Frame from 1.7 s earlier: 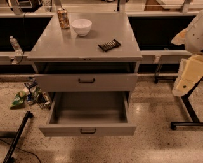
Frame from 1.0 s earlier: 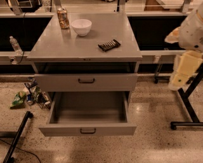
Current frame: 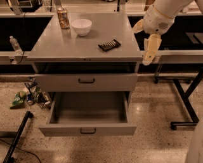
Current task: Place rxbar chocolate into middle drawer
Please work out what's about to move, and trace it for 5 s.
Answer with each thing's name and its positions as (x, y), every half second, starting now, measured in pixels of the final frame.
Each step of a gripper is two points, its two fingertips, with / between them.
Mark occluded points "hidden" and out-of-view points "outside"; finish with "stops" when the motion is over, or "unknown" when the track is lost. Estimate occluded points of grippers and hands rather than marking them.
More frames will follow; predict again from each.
robot gripper: (145, 64)/(133, 31) (142, 62)/(132, 29) (133, 53)/(130, 21) (124, 52)/(128, 22) (118, 51)/(129, 23) (114, 49)/(129, 26) (111, 49)/(125, 29) (108, 50)/(120, 31) (107, 50)/(117, 34) (107, 49)/(114, 38) (107, 47)/(111, 40)

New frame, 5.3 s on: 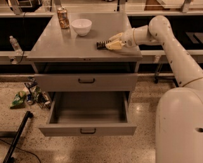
robot gripper: (107, 46)/(110, 39) (111, 46)/(111, 43) (113, 50)/(113, 47) (114, 52)/(114, 49) (112, 49)/(113, 44) (110, 48)/(114, 37) (109, 51)/(118, 28) (108, 51)/(116, 28) (108, 52)/(116, 29) (108, 53)/(114, 32) (106, 53)/(110, 37)

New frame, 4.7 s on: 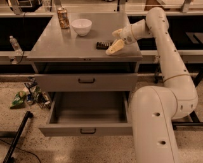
black rxbar chocolate bar: (106, 46) (106, 46) (105, 47) (104, 47) (104, 47) (103, 46) (104, 42) (107, 41) (114, 43) (116, 58) (115, 75)
robot gripper: (107, 53)/(113, 33) (106, 52)/(109, 39) (105, 51)/(107, 42) (105, 50)/(106, 43) (105, 50)/(106, 43) (104, 49)/(105, 41) (105, 45)/(106, 38) (108, 43)/(110, 37) (115, 46)/(117, 39) (116, 61)/(119, 53) (116, 79)/(118, 71)

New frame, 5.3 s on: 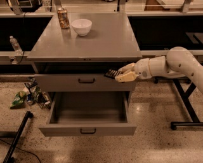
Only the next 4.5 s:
black rxbar chocolate bar: (116, 75) (116, 87) (114, 95) (114, 97) (112, 102) (110, 107) (107, 112) (108, 111) (111, 114) (114, 117)
robot gripper: (116, 79)/(119, 71) (116, 90)/(119, 82) (114, 99)/(117, 91) (114, 101)/(117, 94) (112, 106)/(115, 99) (110, 110)/(112, 103) (108, 115)/(110, 108) (108, 113)/(111, 107) (111, 114)/(117, 103) (114, 116)/(122, 101)

